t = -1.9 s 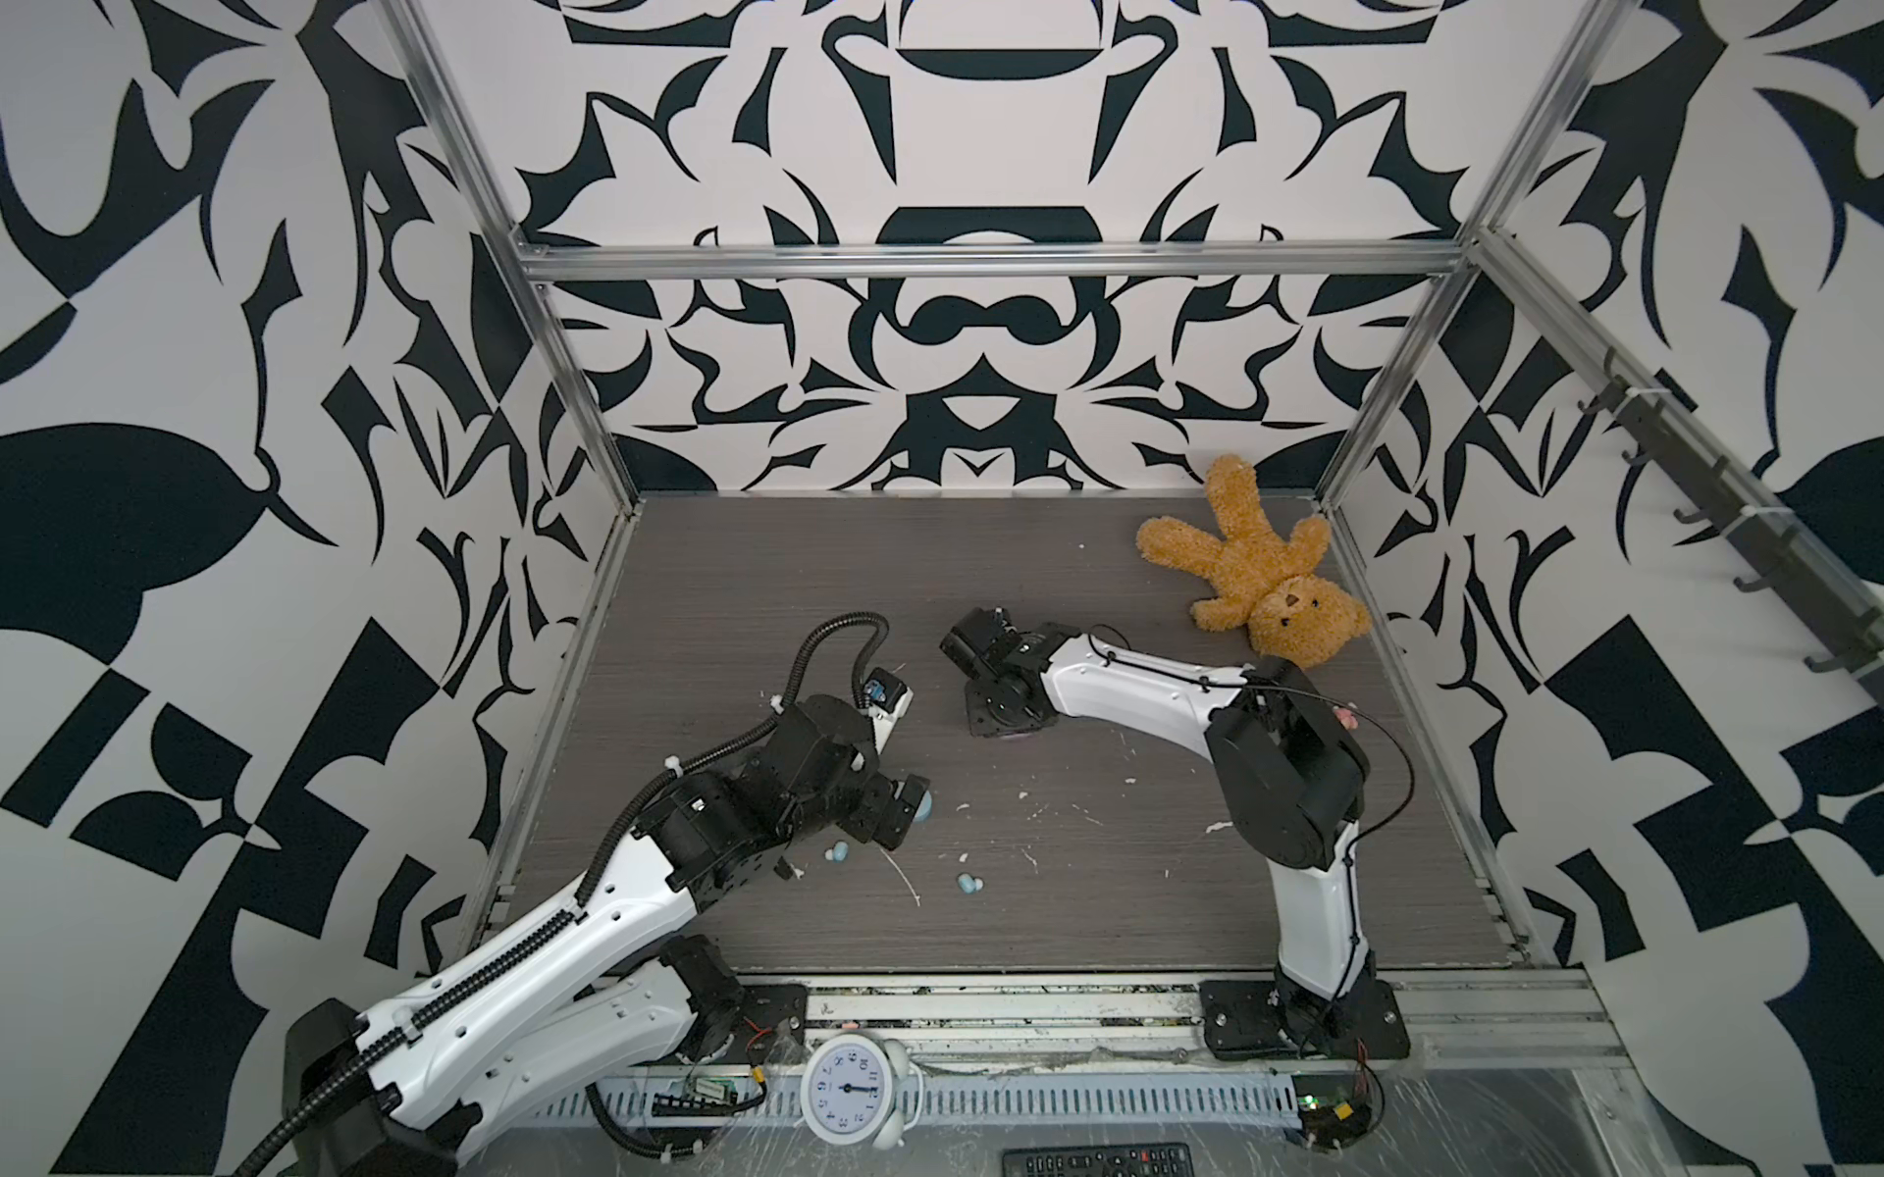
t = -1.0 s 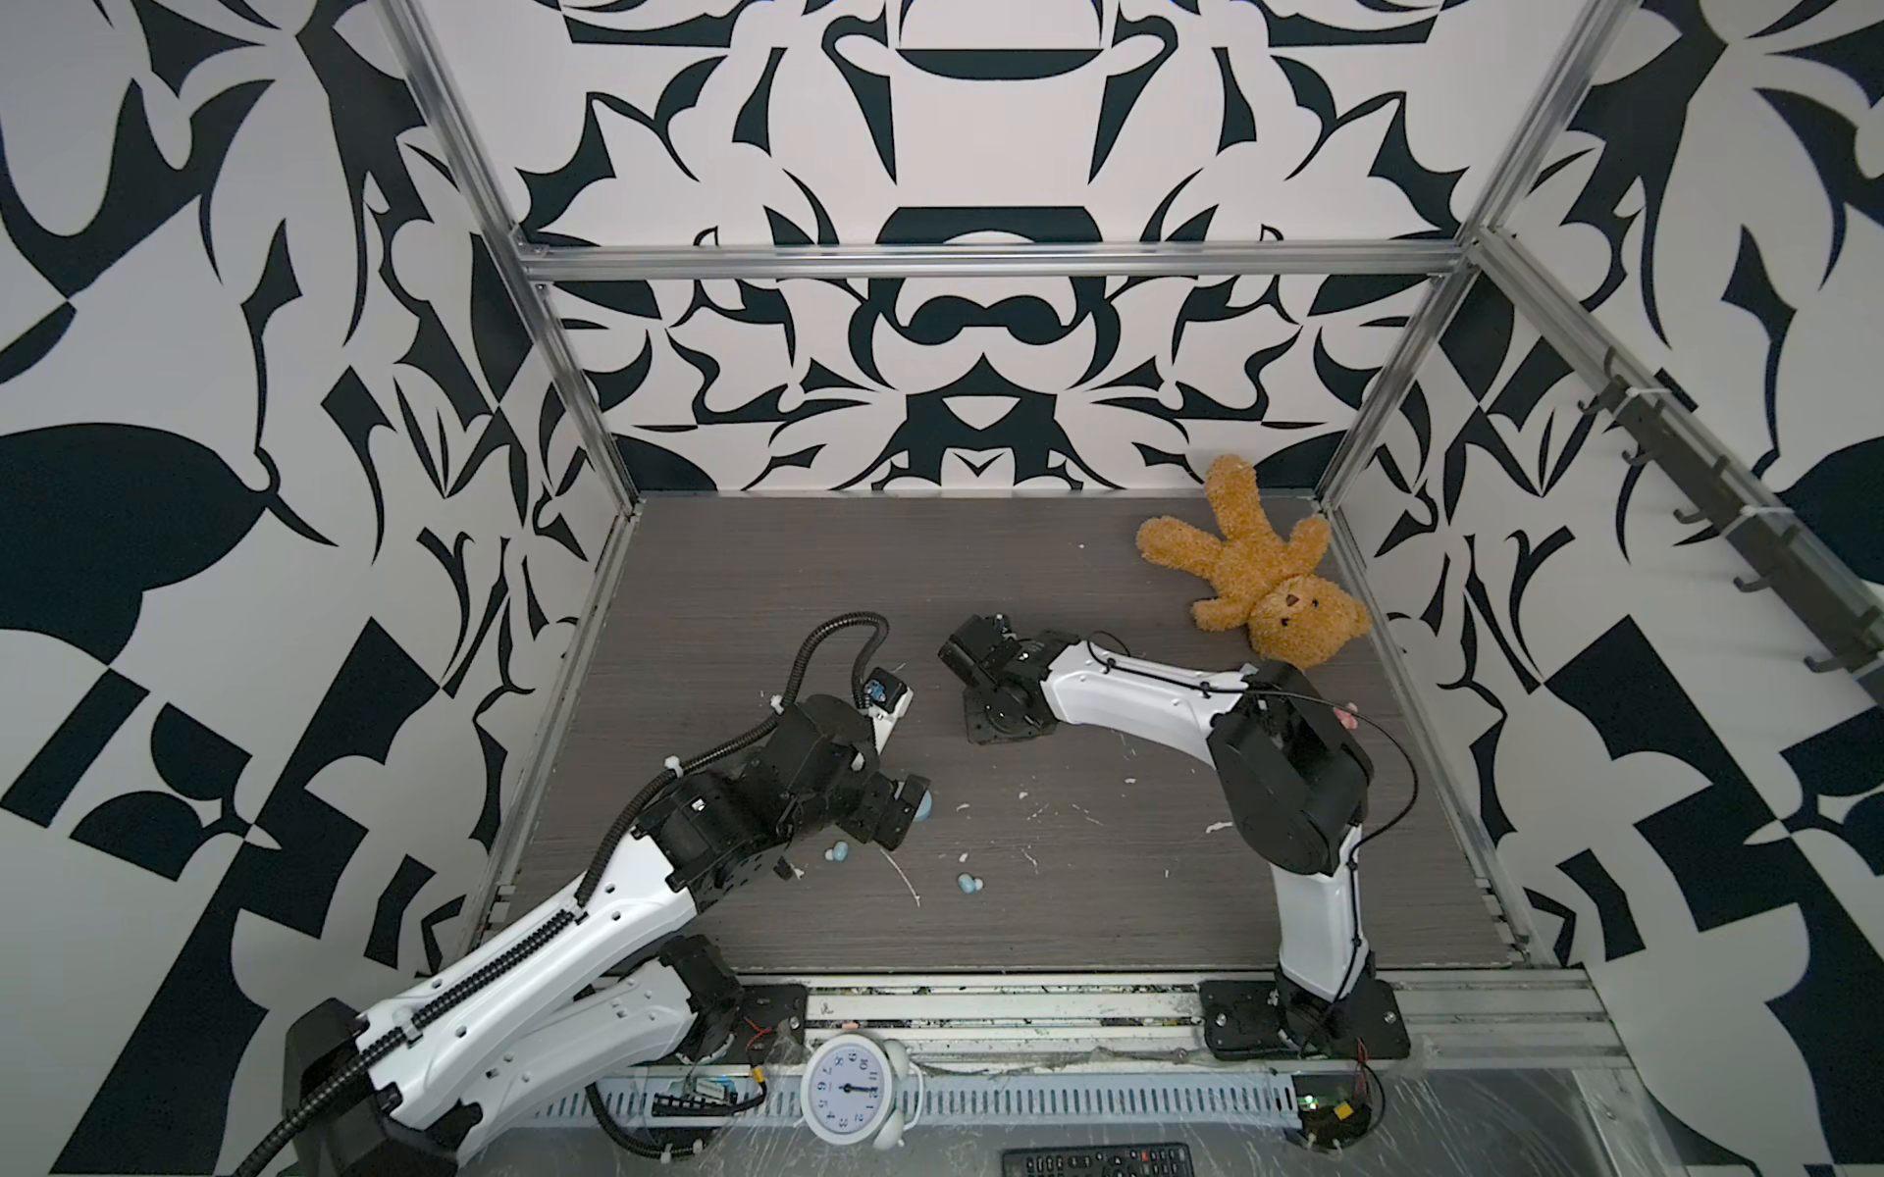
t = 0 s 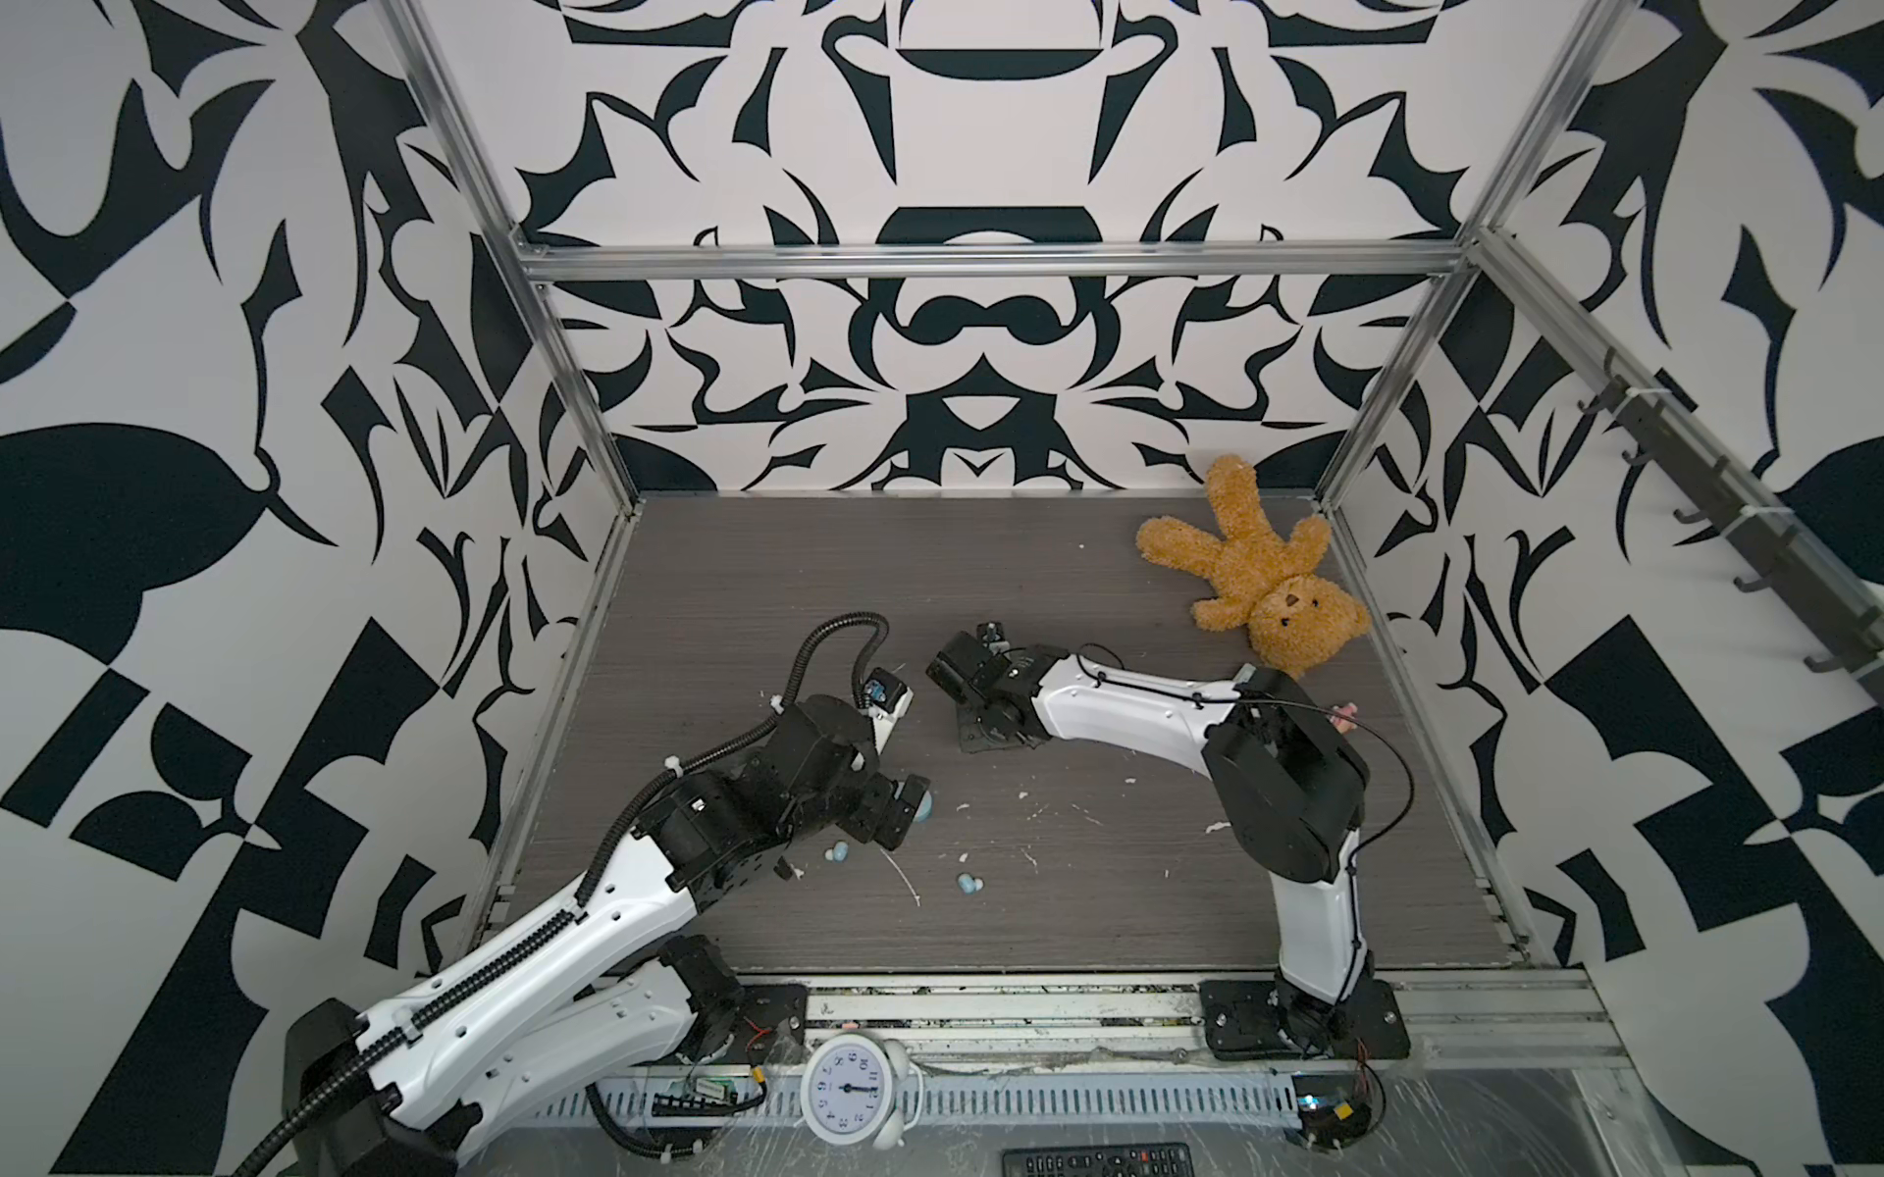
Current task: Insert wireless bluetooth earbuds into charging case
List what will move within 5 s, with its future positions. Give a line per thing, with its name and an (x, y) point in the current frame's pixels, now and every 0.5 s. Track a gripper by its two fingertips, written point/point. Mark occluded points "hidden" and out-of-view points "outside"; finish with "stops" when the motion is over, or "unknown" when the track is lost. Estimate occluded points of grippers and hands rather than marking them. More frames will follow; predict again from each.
robot's right gripper: (987, 726)/(995, 725) (986, 728)/(995, 727) (976, 731)/(1005, 729) (970, 714)/(1043, 715) (973, 727)/(1044, 714) (955, 703)/(1017, 690) (947, 708)/(1007, 694) (944, 689)/(1000, 677) (941, 699)/(994, 692) (955, 711)/(1007, 706) (956, 794)/(1021, 780)

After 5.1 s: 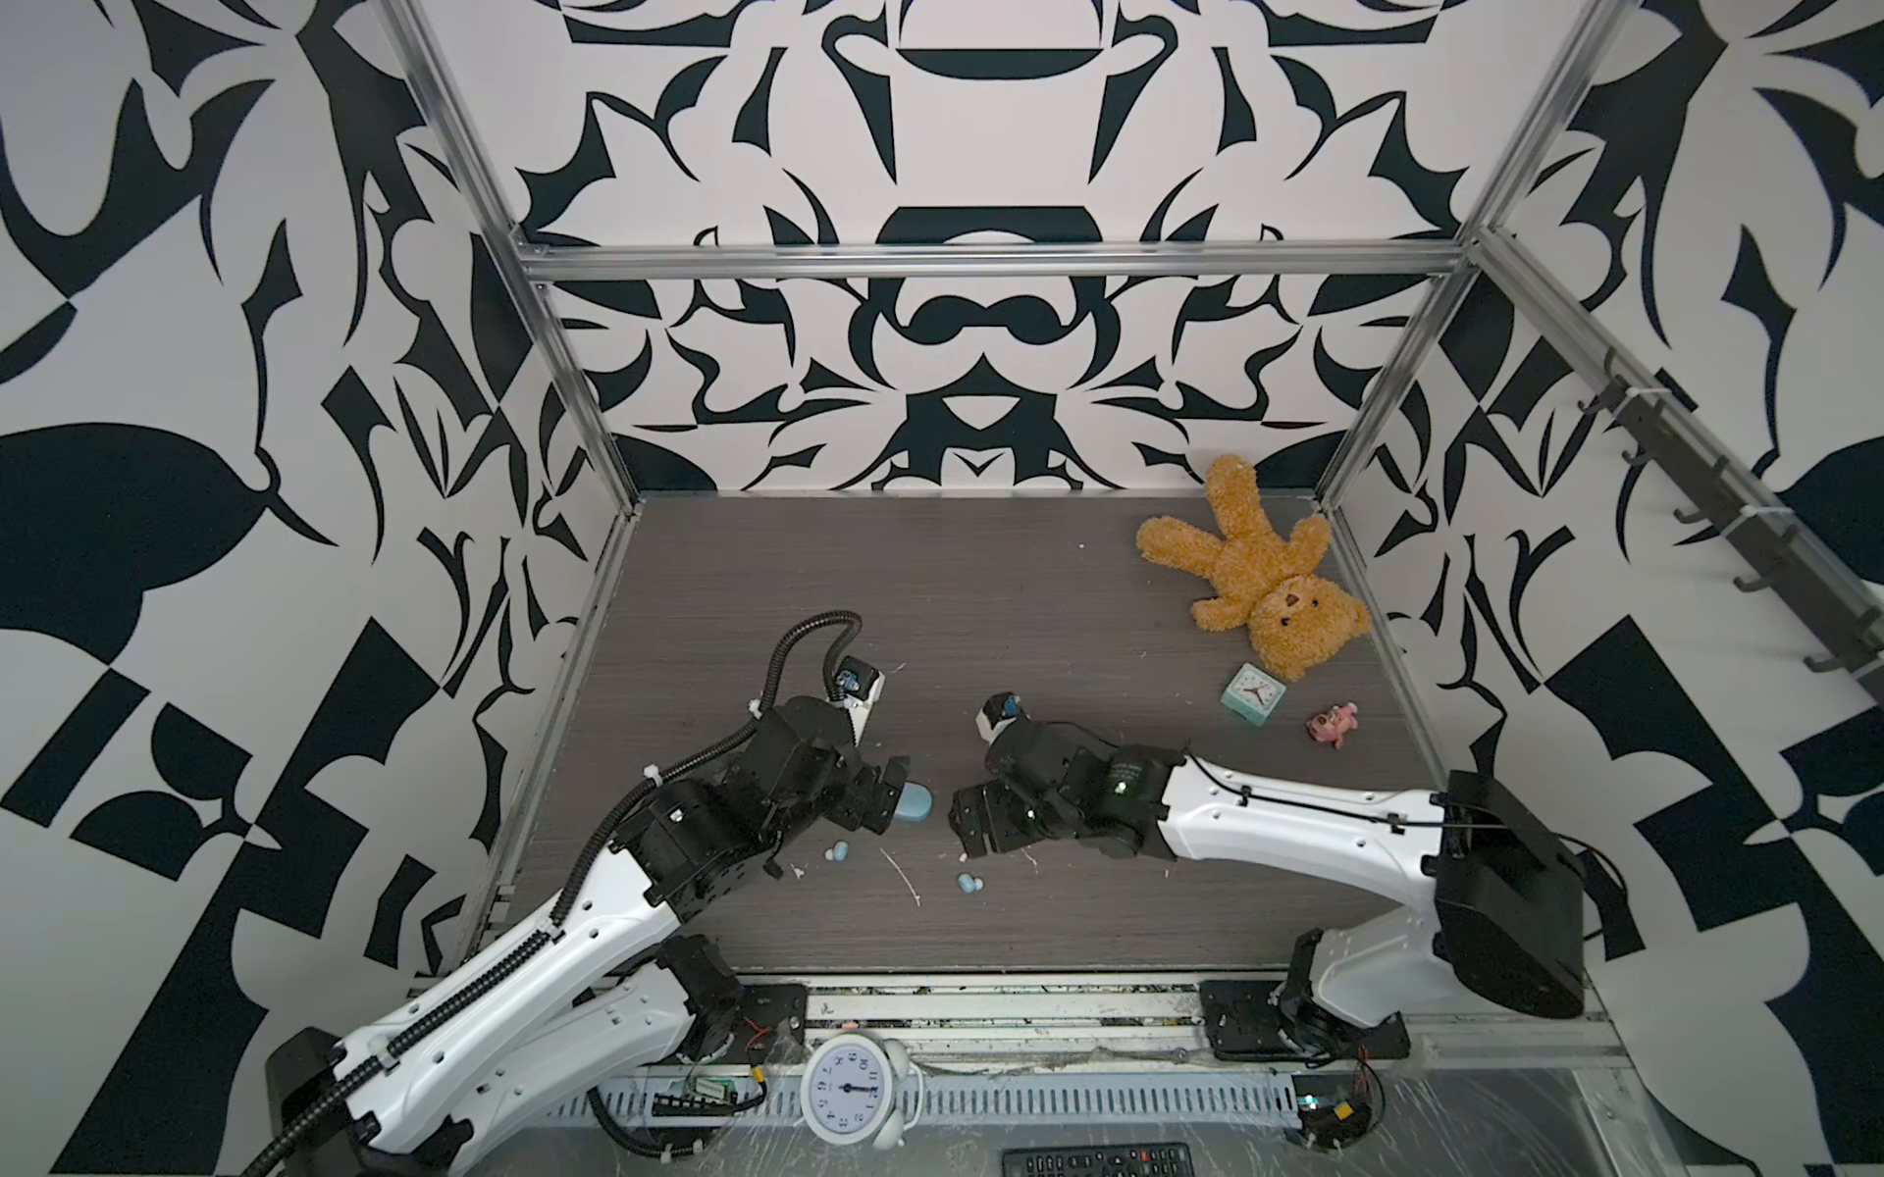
robot's left gripper: (828, 722)/(905, 762) (774, 717)/(861, 742) (742, 732)/(832, 750) (743, 731)/(832, 747) stops
robot's right gripper: (953, 815)/(1019, 797) (907, 829)/(965, 778) (880, 809)/(949, 771) (878, 791)/(957, 787) (872, 792)/(939, 803) stops

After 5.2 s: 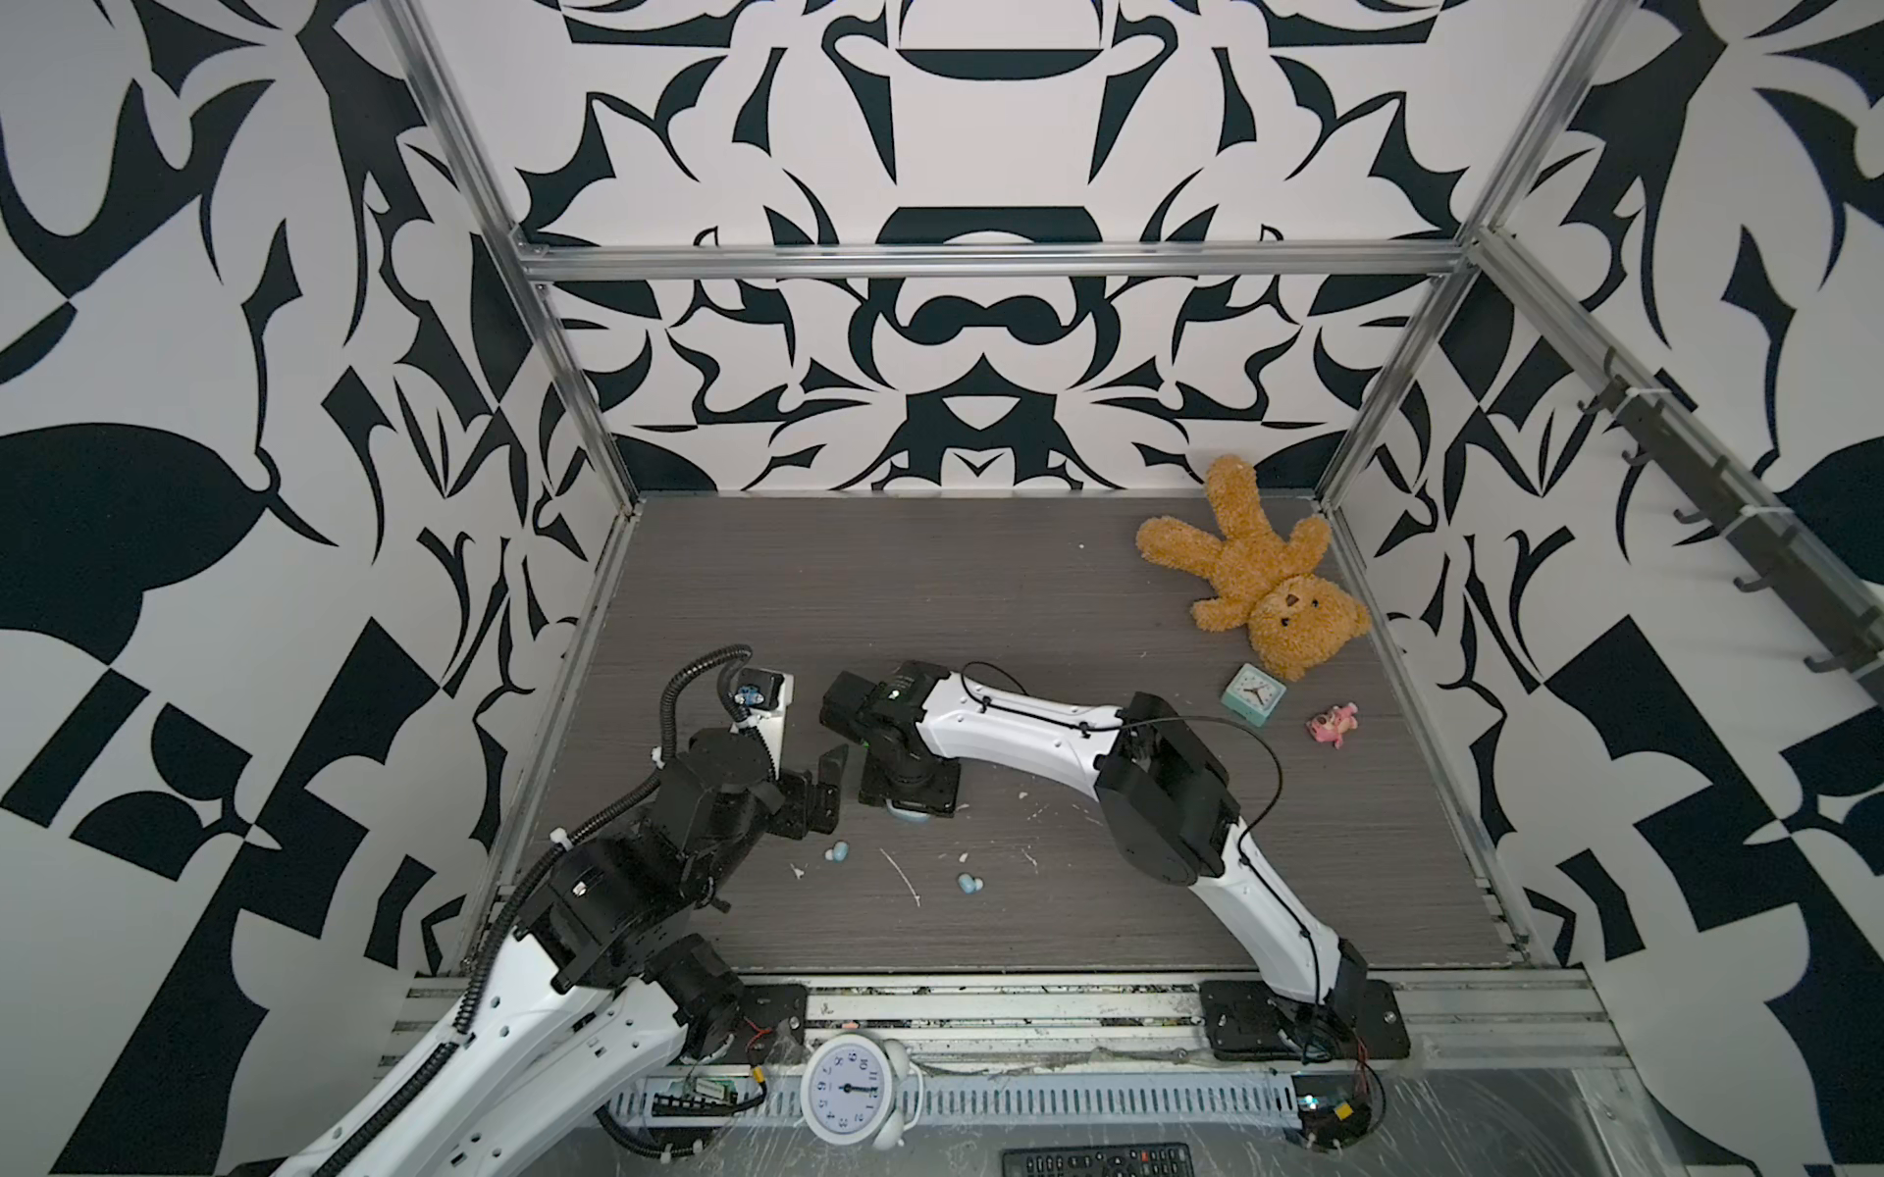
blue earbud charging case: (910, 800) (912, 796) hidden (980, 721) (965, 752) (948, 788) (942, 802) (942, 803) (939, 806) (941, 821) (949, 839)
robot's left gripper: (758, 730)/(844, 750) (758, 730)/(844, 750) (811, 734)/(887, 774) (902, 738)/(951, 818) (931, 772)/(963, 865) (926, 751)/(963, 837) (932, 762)/(956, 818) (937, 774)/(952, 813) (938, 772)/(953, 811) (936, 806)/(950, 846) (955, 835)/(967, 875)
robot's right gripper: (878, 801)/(928, 810) (882, 801)/(926, 809) (907, 745)/(953, 751) (961, 698)/(1003, 698) (946, 749)/(980, 741) (923, 794)/(951, 777) (919, 806)/(947, 786) (915, 809)/(942, 788) (916, 811)/(957, 778) (972, 821)/(1006, 757) (981, 864)/(1004, 782)

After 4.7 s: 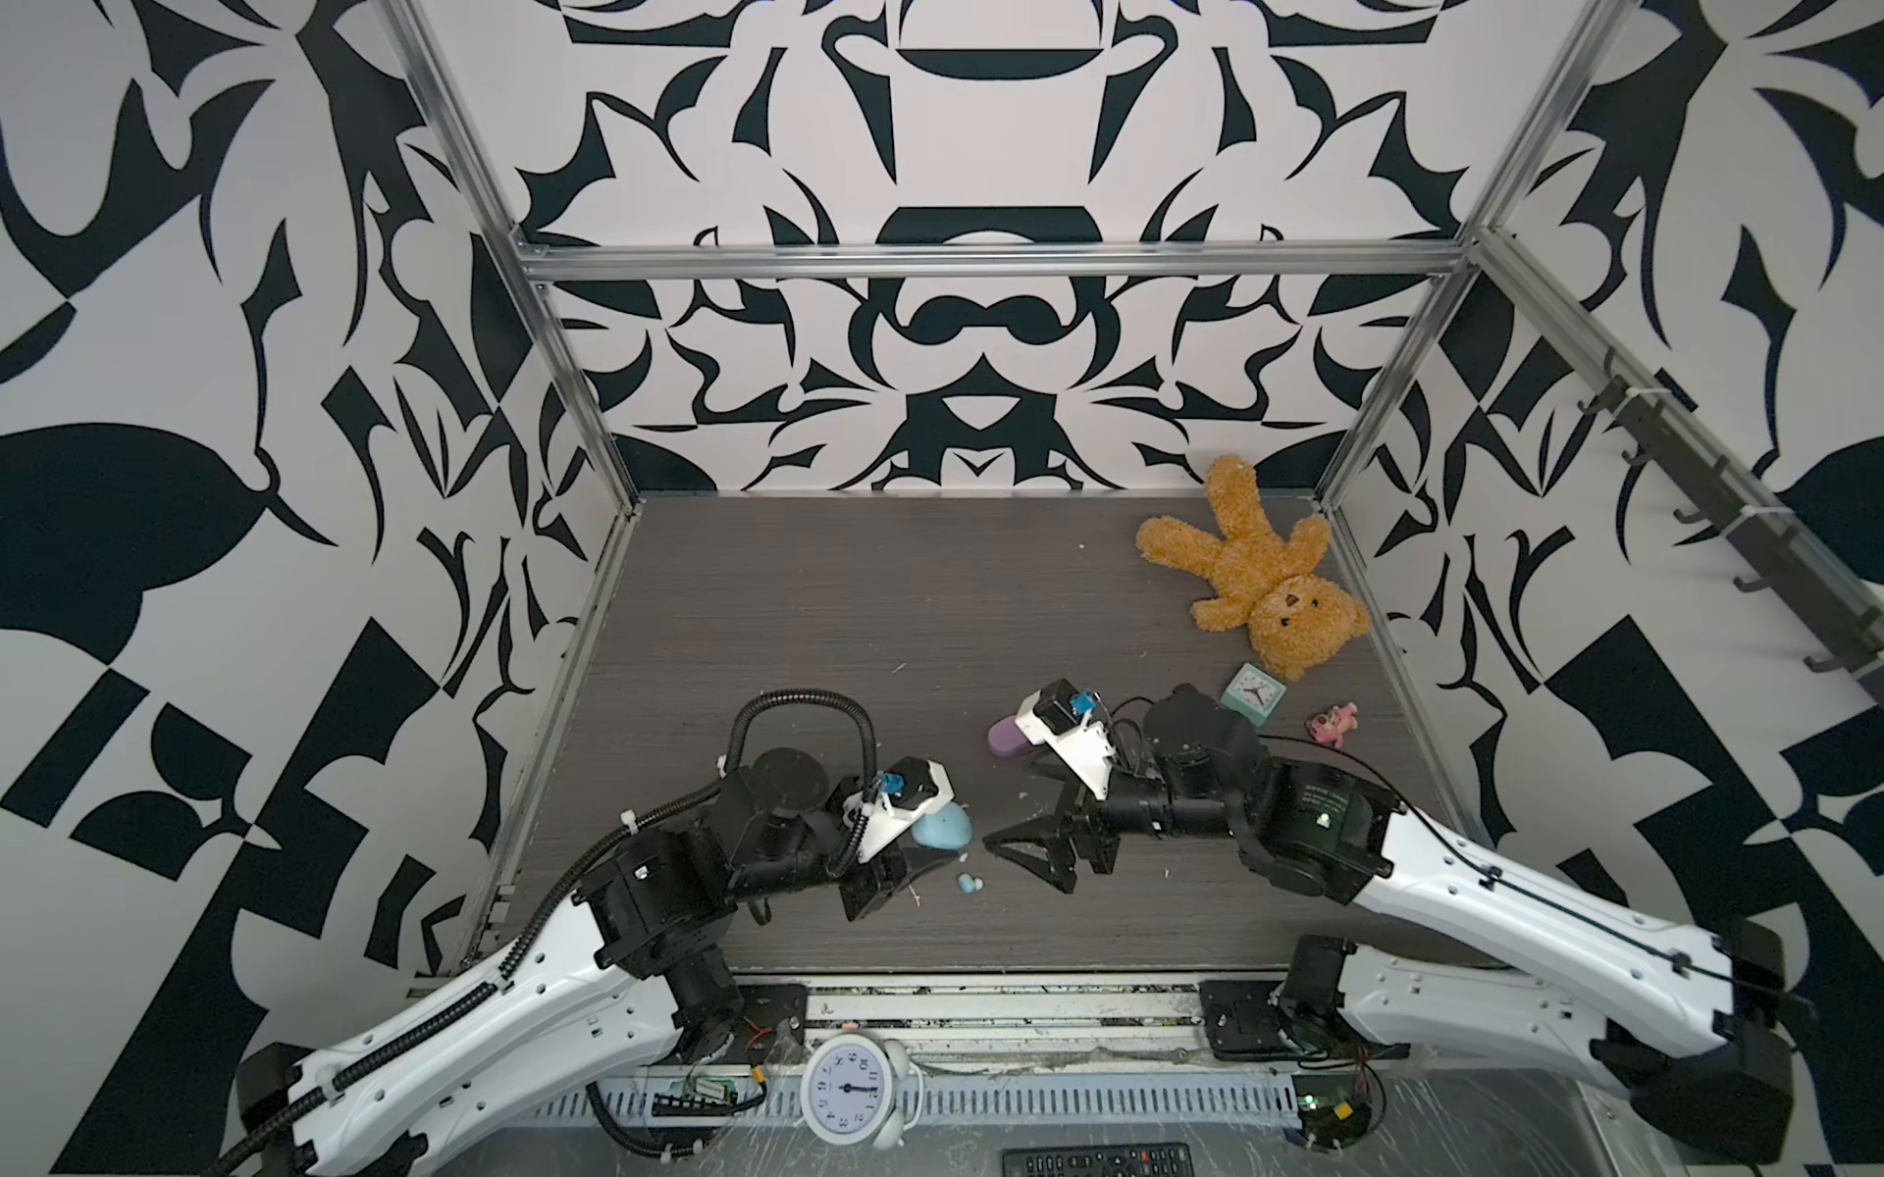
blue earbud charging case: (942, 827) (952, 845) (954, 845) (951, 842) (953, 842) (959, 849) (957, 865) (963, 868) (967, 868) (973, 859) (969, 767)
robot's left gripper: (939, 815)/(953, 855) (955, 843)/(966, 883) (958, 848)/(969, 887) (955, 842)/(966, 881) (956, 844)/(967, 883) (962, 853)/(972, 891) (960, 874)/(966, 916) (966, 878)/(971, 920) (966, 869)/(971, 911) (964, 852)/(974, 918) (915, 776)/(954, 872)
robot's right gripper: (986, 841)/(1015, 769) (978, 869)/(1000, 784) (974, 874)/(997, 787) (974, 864)/(1002, 776) (975, 864)/(1004, 775) (976, 871)/(1001, 782) (970, 839)/(1001, 756) (973, 841)/(983, 796) (971, 836)/(973, 825) (973, 832)/(974, 825) (971, 754)/(973, 748)

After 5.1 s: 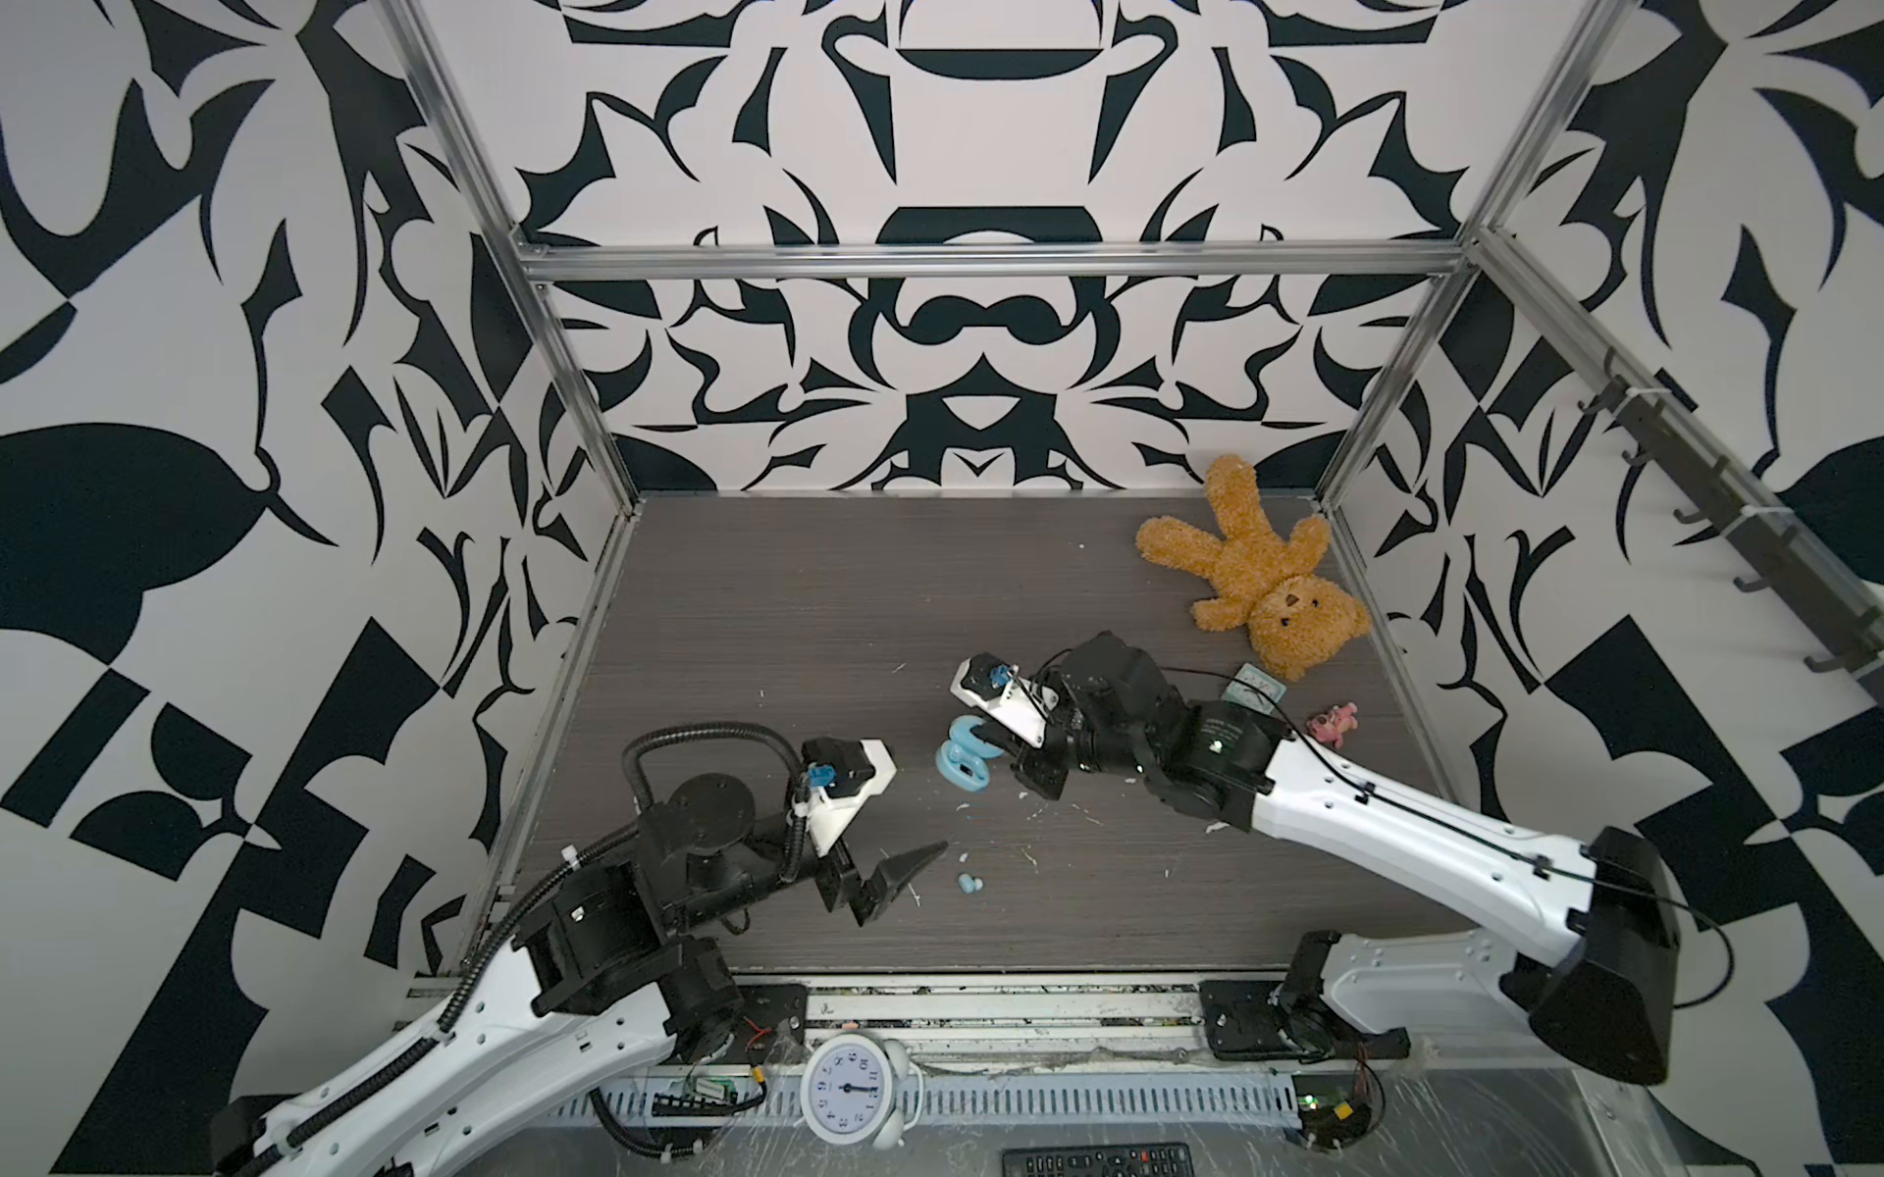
blue earbud charging case: (969, 753) (927, 733) stops
robot's left gripper: (897, 757)/(945, 847) (733, 676)/(827, 694) (725, 675)/(820, 689) (724, 672)/(820, 686) (724, 673)/(820, 687) (726, 673)/(822, 687) (730, 681)/(824, 695) (743, 710)/(833, 720) (708, 709)/(802, 709) stops
robot's right gripper: (972, 734)/(974, 729) (926, 709)/(927, 704) (924, 710)/(924, 705) (926, 709)/(926, 705) (927, 715)/(928, 696) (918, 697)/(924, 662) (930, 704)/(976, 636) (932, 818)/(986, 769) (966, 921)/(995, 893) (944, 909)/(963, 889) (952, 898)/(967, 883)

